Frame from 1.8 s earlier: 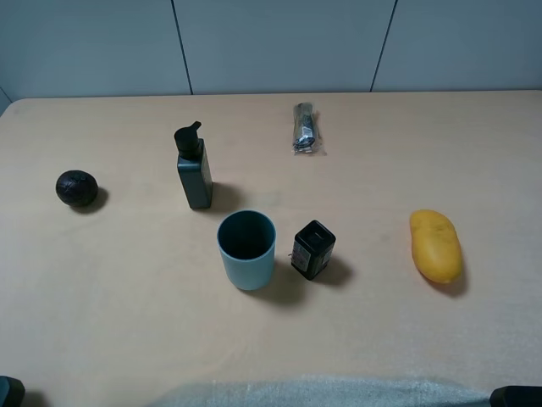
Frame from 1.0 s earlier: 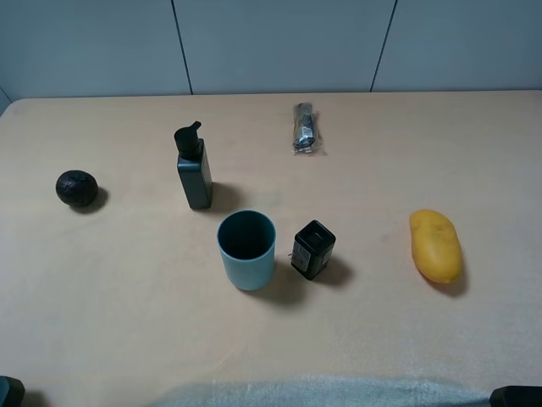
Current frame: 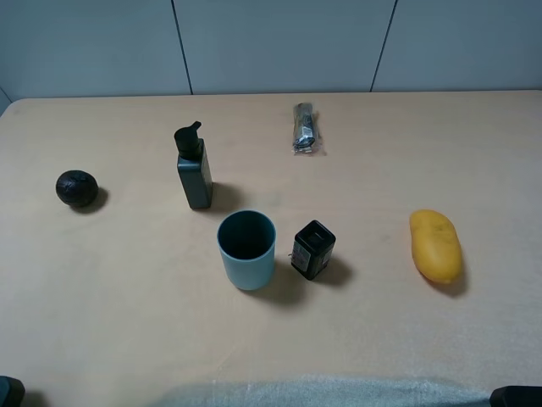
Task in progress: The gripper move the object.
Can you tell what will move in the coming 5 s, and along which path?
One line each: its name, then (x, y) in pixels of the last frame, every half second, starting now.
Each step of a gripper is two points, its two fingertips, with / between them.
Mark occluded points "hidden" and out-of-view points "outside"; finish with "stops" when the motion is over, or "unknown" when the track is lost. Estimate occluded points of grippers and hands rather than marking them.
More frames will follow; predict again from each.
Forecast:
black robot gripper: outside outside outside (0, 174)/(33, 170) (1, 176)/(48, 175) (2, 179)/(71, 183) (22, 178)/(89, 181) (40, 186)/(102, 190) (52, 195)/(110, 198) (58, 197)/(107, 199) (62, 198)/(102, 199)

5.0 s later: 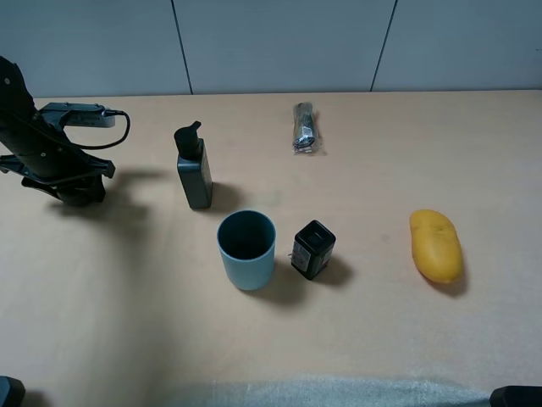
dark round avocado: (77, 188) (77, 188) (65, 177) (55, 162) (43, 141) (50, 112) (65, 67) (107, 50) (157, 44) (206, 39) (247, 48)
black robot gripper: (62, 198)/(102, 199) (62, 198)/(102, 199) (49, 187)/(92, 187) (39, 176)/(86, 172) (27, 159)/(77, 152) (35, 132)/(85, 126) (50, 88)/(103, 83) (91, 69)/(142, 67) (140, 60)/(188, 62) (188, 52)/(234, 57) (228, 57)/(271, 64)

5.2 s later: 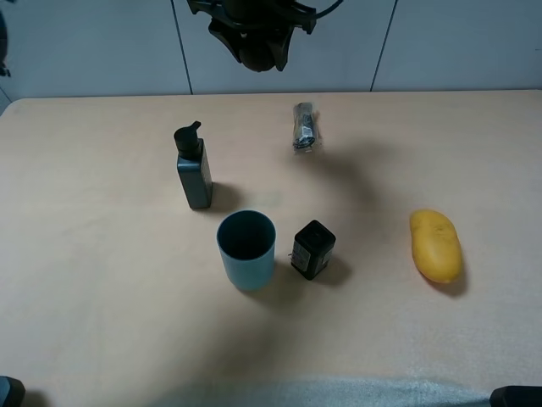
dark round avocado: (258, 53) (297, 67) (331, 75) (337, 86) (337, 99) (336, 108) (336, 112) (335, 118) (335, 129) stops
black robot gripper: (240, 61)/(281, 68) (280, 73)/(319, 81) (314, 80)/(351, 88) (320, 89)/(355, 99) (321, 101)/(354, 111) (320, 111)/(354, 120) (320, 114)/(354, 124) (316, 114)/(357, 126) (310, 112)/(362, 129) (306, 104)/(361, 122) (296, 86)/(361, 107)

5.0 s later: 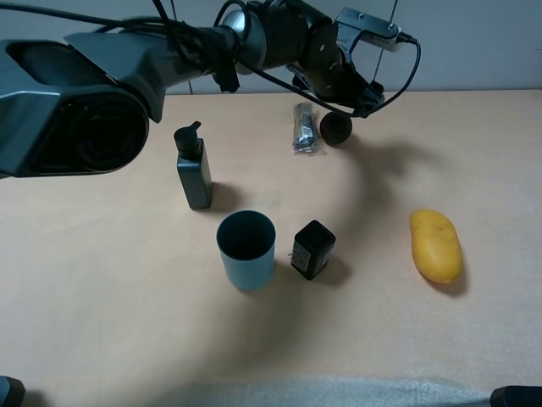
black robot gripper: (296, 86)/(361, 107) (280, 57)/(347, 78) (264, 29)/(333, 50) (248, 1)/(319, 21) (136, 0)/(224, 14) (15, 49)/(92, 63) outside outside outside outside outside

